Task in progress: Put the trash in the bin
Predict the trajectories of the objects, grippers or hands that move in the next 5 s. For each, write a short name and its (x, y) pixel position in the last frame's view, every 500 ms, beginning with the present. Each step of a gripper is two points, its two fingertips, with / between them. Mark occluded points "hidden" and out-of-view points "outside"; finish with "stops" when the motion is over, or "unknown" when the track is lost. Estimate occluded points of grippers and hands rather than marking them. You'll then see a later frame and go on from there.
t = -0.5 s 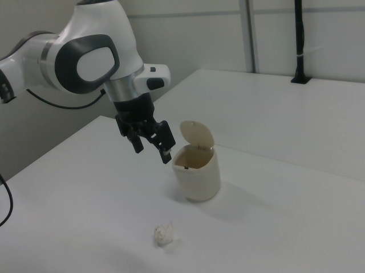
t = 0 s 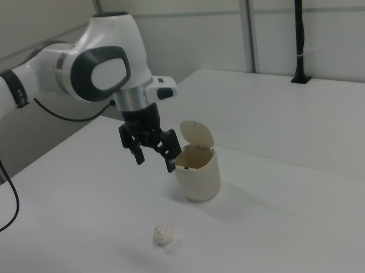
crumpled white paper ball: (164, 234) (164, 234) (164, 234) (164, 234) (169, 216) (178, 183) (183, 163) hidden hidden hidden hidden
gripper: (171, 170)/(143, 163) (161, 207)/(133, 202) (166, 230)/(139, 225) (174, 237)/(148, 234) (173, 239)/(158, 237) (181, 205)/(168, 205) (193, 152)/(180, 152) (200, 153)/(177, 150) (177, 165)/(153, 161) (164, 151)/(139, 145) (165, 154)/(140, 145)

